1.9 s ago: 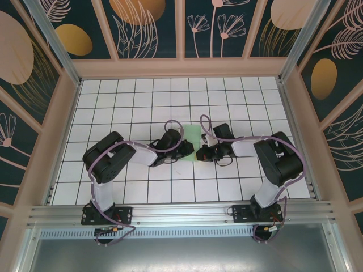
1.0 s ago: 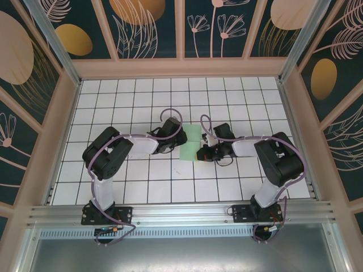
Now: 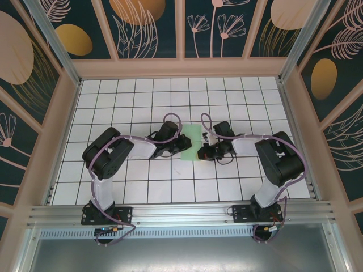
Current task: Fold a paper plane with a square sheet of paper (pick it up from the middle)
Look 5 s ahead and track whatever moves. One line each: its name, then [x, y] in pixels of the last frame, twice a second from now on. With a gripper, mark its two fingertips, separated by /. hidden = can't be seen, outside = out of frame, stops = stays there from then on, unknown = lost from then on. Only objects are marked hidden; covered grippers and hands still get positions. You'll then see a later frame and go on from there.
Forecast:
robot's left gripper: [189, 145]/[191, 144] [189, 145]/[191, 144] [189, 145]/[191, 144] [189, 145]/[190, 144] [189, 145]/[190, 144] [189, 134]/[193, 132] [186, 140]/[187, 140] [182, 130]/[185, 129] [158, 127]/[174, 123] [170, 131]/[181, 129] [190, 137]/[195, 136]
robot's right gripper: [198, 158]/[198, 158] [193, 150]/[193, 150] [194, 154]/[194, 154] [197, 157]/[198, 157] [204, 159]/[204, 159] [205, 141]/[209, 142] [205, 140]/[209, 142] [215, 125]/[224, 127] [199, 138]/[201, 138] [191, 145]/[192, 145] [198, 147]/[199, 147]

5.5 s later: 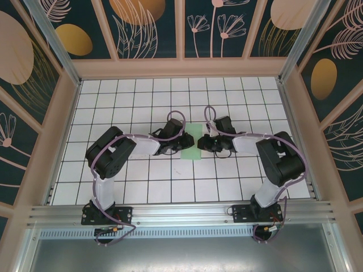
robot's left gripper: [190, 143]/[193, 142] [190, 143]/[193, 142] [190, 143]/[192, 142] [190, 143]/[192, 142] [190, 143]/[192, 142] [190, 143]/[192, 142] [190, 143]/[192, 142] [190, 143]/[192, 142] [188, 142]/[191, 142] [186, 140]/[190, 140] [180, 136]/[185, 135]
robot's right gripper: [197, 146]/[199, 146] [194, 151]/[195, 152] [196, 155]/[197, 155] [199, 158]/[200, 158] [199, 154]/[201, 155] [198, 155]/[199, 156] [202, 159]/[204, 159] [197, 153]/[198, 153] stops

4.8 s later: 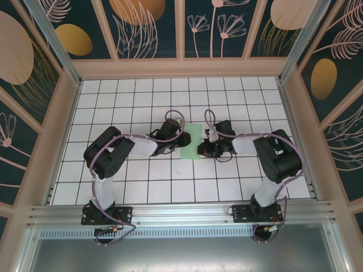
light green folded paper: [191, 142] [191, 142] [191, 142] [192, 142] [192, 142] [192, 141] [196, 137] [203, 131] [206, 131] [202, 142] [198, 151]
robot's left gripper: [185, 139]/[189, 138] [177, 135]/[182, 134] [186, 135]/[188, 134] [190, 144]/[191, 143] [190, 144]/[191, 144] [190, 144]/[191, 144] [190, 144]/[191, 144] [190, 143]/[192, 142] [172, 124]/[177, 121] [142, 127]/[148, 123] [138, 130]/[145, 126]
robot's right gripper: [198, 153]/[198, 153] [197, 153]/[198, 153] [198, 144]/[202, 146] [198, 144]/[205, 146] [197, 143]/[204, 146] [197, 143]/[202, 144] [196, 142]/[199, 144] [199, 144]/[199, 145] [219, 125]/[219, 125] [202, 150]/[203, 149] [185, 158]/[193, 156]

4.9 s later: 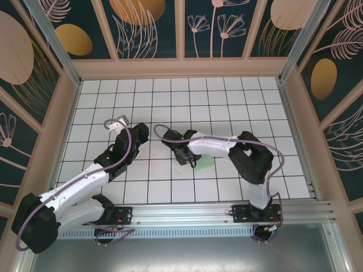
robot's left gripper: [137, 129]/[143, 125] [186, 139]/[188, 138] [200, 157]/[209, 163] [195, 159]/[203, 169] [196, 159]/[201, 167] [200, 160]/[201, 160] [200, 162]/[201, 163] [202, 165]/[202, 166] [199, 166]/[199, 167] [194, 162]/[201, 169] [198, 153]/[206, 161]
robot's right gripper: [186, 159]/[193, 156] [210, 145]/[218, 147] [219, 149]/[225, 153] [221, 148]/[227, 152] [221, 148]/[227, 152] [221, 148]/[227, 152] [215, 144]/[221, 148] [207, 145]/[212, 149] [205, 145]/[206, 145] stops

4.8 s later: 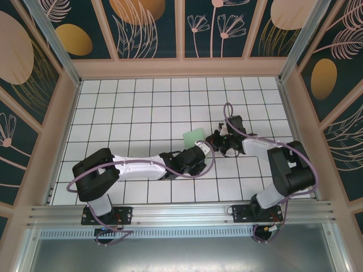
robot's left gripper: [194, 156]/[202, 164] [197, 154]/[208, 165] [199, 155]/[203, 160] [201, 157]/[201, 157] [200, 154]/[200, 154] [195, 153]/[195, 153] [194, 153]/[194, 153] [194, 154]/[194, 154] [192, 150]/[193, 150] stops
robot's right gripper: [204, 144]/[204, 144] [204, 144]/[204, 144] [204, 143]/[204, 144] [204, 144]/[206, 146] [209, 139]/[213, 142] [208, 140]/[211, 142] [203, 138]/[205, 139] [195, 136]/[196, 136] stops

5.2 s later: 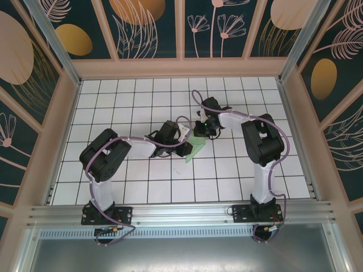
robot's right gripper: [196, 136]/[197, 136] [195, 135]/[197, 136] [199, 128]/[201, 129] [198, 142]/[198, 143] [197, 147]/[198, 147] [198, 147]/[199, 147] [201, 141]/[202, 142] [202, 146]/[203, 146] [202, 143]/[203, 143] [203, 145]/[204, 146] [198, 144]/[199, 145]

